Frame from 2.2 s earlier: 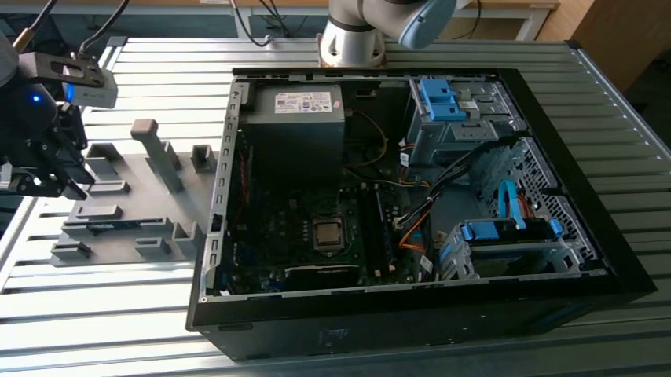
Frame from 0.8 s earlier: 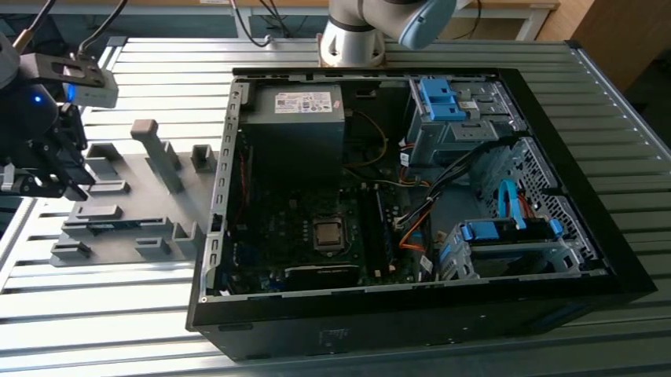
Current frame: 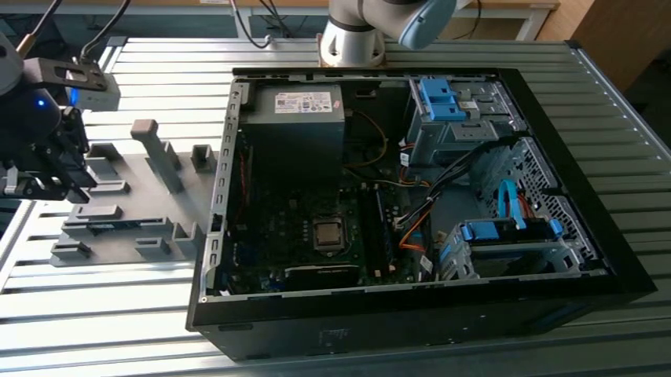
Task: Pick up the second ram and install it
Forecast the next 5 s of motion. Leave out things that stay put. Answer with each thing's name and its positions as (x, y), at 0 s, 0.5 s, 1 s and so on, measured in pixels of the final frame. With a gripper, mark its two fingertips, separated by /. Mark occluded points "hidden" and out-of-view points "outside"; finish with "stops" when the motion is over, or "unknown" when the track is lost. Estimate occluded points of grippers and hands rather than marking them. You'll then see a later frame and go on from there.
gripper: (89, 187)/(83, 201) (91, 189)/(85, 203) (93, 191)/(86, 205) (94, 194)/(88, 208) (95, 196)/(89, 210) (97, 197)/(91, 211) (100, 198)/(94, 212) (101, 200)/(95, 214) (102, 201)/(96, 215) stops

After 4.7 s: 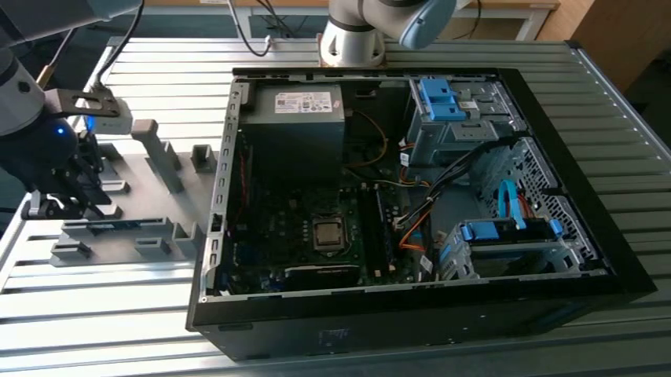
gripper: (104, 204)/(98, 218) (105, 206)/(100, 220) (106, 206)/(100, 220) (106, 207)/(100, 221) (106, 207)/(100, 221) (107, 208)/(101, 222) (109, 212)/(104, 226) (111, 214)/(106, 228) (113, 217)/(108, 230) stops

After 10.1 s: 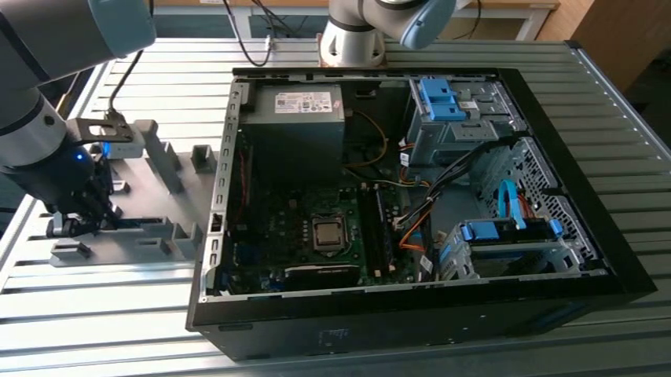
gripper: (113, 224)/(112, 227) (113, 224)/(112, 226) (112, 223)/(111, 226) (111, 223)/(110, 225) (110, 221)/(109, 223) (108, 220)/(108, 222) (107, 219)/(106, 221) (106, 218)/(106, 220) stops

